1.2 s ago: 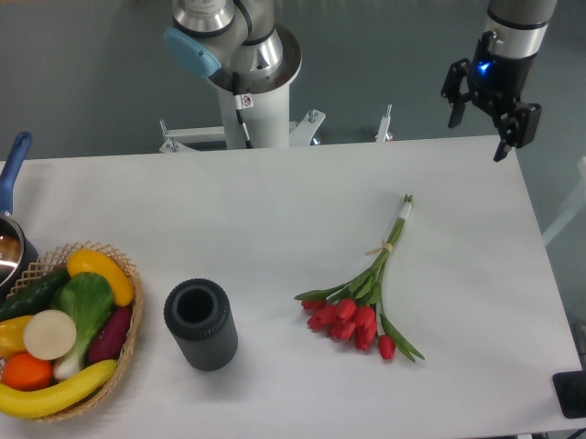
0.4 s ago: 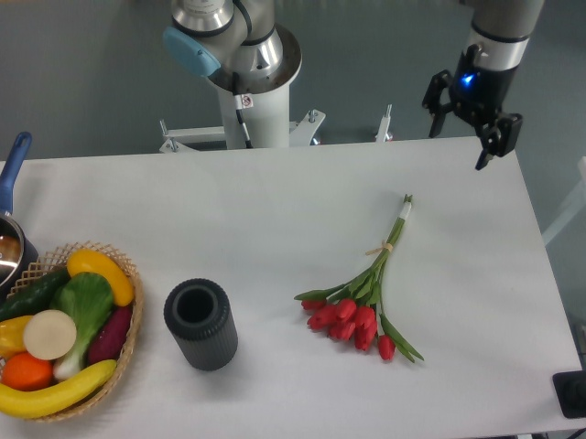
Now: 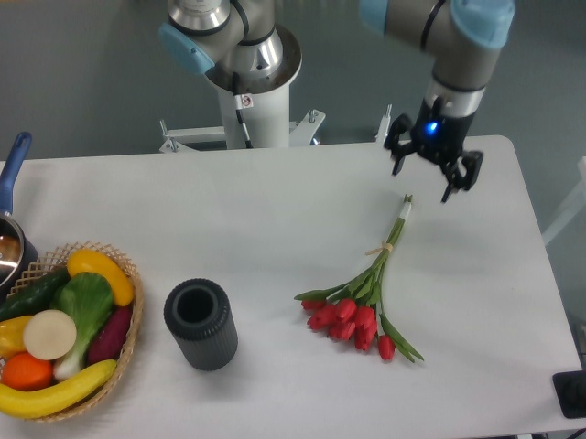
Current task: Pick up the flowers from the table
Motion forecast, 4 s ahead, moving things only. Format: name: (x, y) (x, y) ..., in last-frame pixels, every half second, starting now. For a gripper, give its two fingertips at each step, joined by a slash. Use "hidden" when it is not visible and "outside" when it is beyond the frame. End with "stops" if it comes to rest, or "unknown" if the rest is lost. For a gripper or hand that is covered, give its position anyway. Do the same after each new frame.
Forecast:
gripper: (440, 196)/(394, 172) (413, 244)/(369, 220) (399, 273)/(357, 249) (395, 282)/(354, 259) (387, 285)/(347, 261) (378, 283)/(353, 268) (374, 281)/(360, 273) (376, 282)/(363, 274) (392, 284)/(376, 276)

